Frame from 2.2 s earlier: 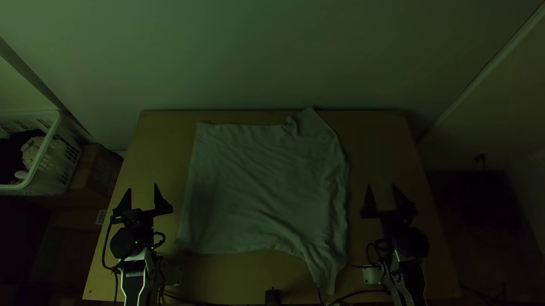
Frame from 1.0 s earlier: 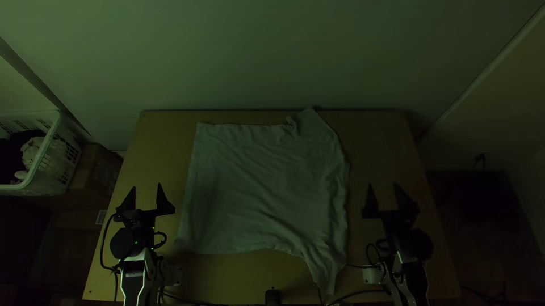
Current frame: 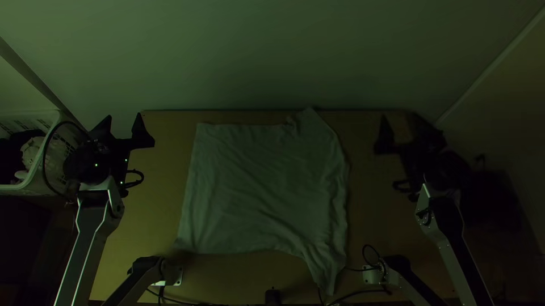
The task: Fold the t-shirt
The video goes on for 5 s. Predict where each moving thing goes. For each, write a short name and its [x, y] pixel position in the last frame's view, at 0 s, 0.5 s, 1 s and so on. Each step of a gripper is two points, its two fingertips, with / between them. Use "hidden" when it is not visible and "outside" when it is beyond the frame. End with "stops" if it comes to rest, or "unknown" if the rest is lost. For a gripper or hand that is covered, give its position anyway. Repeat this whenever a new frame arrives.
robot's left gripper: [111, 114]/[145, 112] [136, 94]/[165, 93] [161, 110]/[185, 109] [179, 120]/[200, 120] [186, 123]/[205, 123] [190, 125]/[210, 126] [190, 124]/[209, 126] [189, 123]/[209, 124] [188, 122]/[208, 122] [182, 118]/[202, 118] [179, 126]/[201, 127]
robot's right gripper: [380, 114]/[413, 112] [361, 89]/[389, 89] [344, 98]/[368, 100] [329, 112]/[351, 114] [325, 113]/[346, 116] [325, 118]/[346, 122] [325, 129]/[344, 132] [320, 124]/[339, 128] [319, 125]/[338, 128] [329, 124]/[348, 128] [327, 127]/[347, 130]

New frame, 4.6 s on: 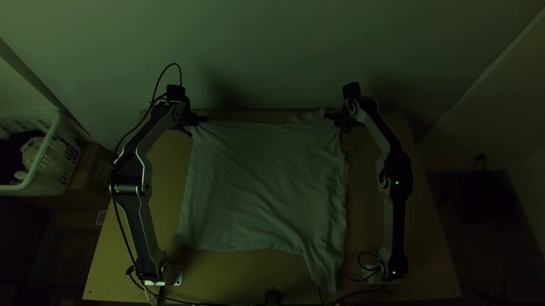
light grey t-shirt: [268, 190] [268, 193] [268, 196] [268, 201] stops
robot's left gripper: [181, 120]/[202, 120] [179, 128]/[201, 129] [179, 134]/[200, 135] [175, 144]/[197, 145] [174, 156]/[196, 157] [177, 162]/[199, 163] [169, 164]/[193, 166] [162, 196]/[186, 201] [155, 229]/[179, 235] [160, 235]/[182, 244] [169, 232]/[188, 245]
robot's right gripper: [329, 122]/[348, 126] [327, 131]/[348, 134] [327, 141]/[349, 143] [327, 157]/[349, 158] [329, 171]/[351, 172] [333, 174]/[356, 176] [343, 176]/[368, 179] [339, 211]/[364, 214] [334, 236]/[358, 239] [334, 245]/[359, 246] [332, 249]/[357, 250]

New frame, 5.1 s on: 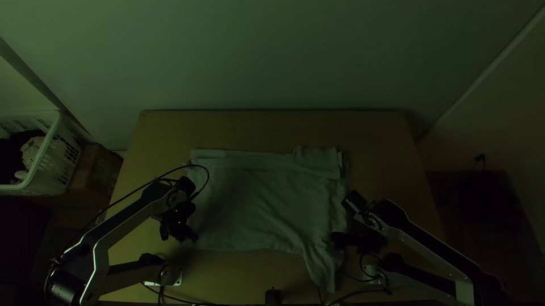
light grey t-shirt: [267, 205] [267, 205] [267, 203] [267, 202] [267, 199] [264, 190] [262, 182] [260, 175] stops
robot's left gripper: [169, 233]/[189, 245] [169, 232]/[189, 244] [168, 232]/[188, 243] [172, 227]/[172, 227] [169, 212]/[169, 212] [169, 189]/[169, 189] [172, 166]/[172, 166] [177, 149]/[177, 149] [182, 150]/[182, 150] [179, 149]/[197, 154] [170, 148]/[187, 145]
robot's right gripper: [332, 250]/[357, 251] [326, 258]/[350, 257] [322, 258]/[345, 255] [329, 238]/[352, 238] [333, 225]/[355, 226] [336, 202]/[358, 205] [330, 180]/[351, 183] [331, 162]/[351, 167] [328, 152]/[347, 157] [328, 149]/[347, 153] [337, 138]/[357, 142]

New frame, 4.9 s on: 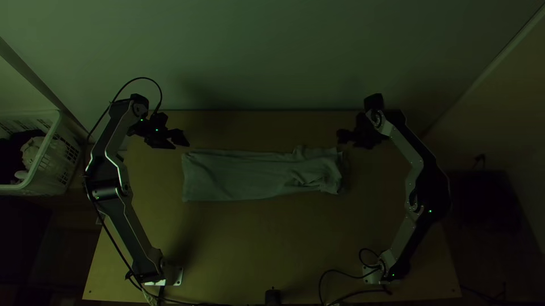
light grey t-shirt: [259, 173] [259, 173] [259, 173] [261, 173] [252, 172] [225, 172] [212, 171] [226, 168] [242, 169] [252, 170] [256, 171]
robot's left gripper: [174, 149]/[191, 146] [166, 159]/[178, 151] [173, 173]/[185, 166] [198, 170]/[211, 165] [189, 165]/[206, 161] [141, 165]/[159, 158] [135, 156]/[157, 150] [167, 130]/[194, 139] [220, 130]/[244, 142] [263, 147]/[285, 158] [279, 150]/[302, 158]
robot's right gripper: [334, 142]/[354, 146] [345, 126]/[366, 131] [350, 121]/[372, 126] [353, 118]/[375, 123] [352, 126]/[375, 131] [353, 128]/[375, 133] [354, 130]/[376, 136] [363, 137]/[385, 143] [363, 147]/[385, 153] [359, 156]/[380, 163] [354, 155]/[374, 161]

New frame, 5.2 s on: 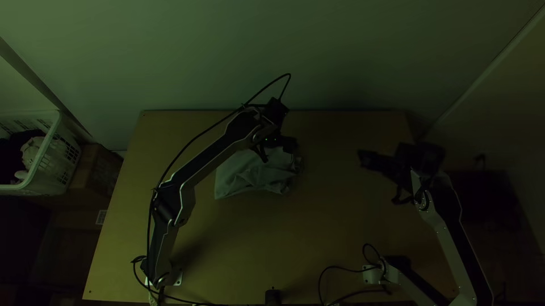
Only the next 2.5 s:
robot's left gripper: [269, 140]/[292, 147] [212, 105]/[239, 108] [139, 106]/[169, 103] [106, 139]/[136, 132] [121, 175]/[149, 170] [137, 188]/[164, 185]
robot's right gripper: [355, 149]/[376, 154] [377, 120]/[401, 122] [413, 104]/[444, 107] [426, 140]/[462, 139] [405, 173]/[438, 171] [379, 180]/[405, 181]

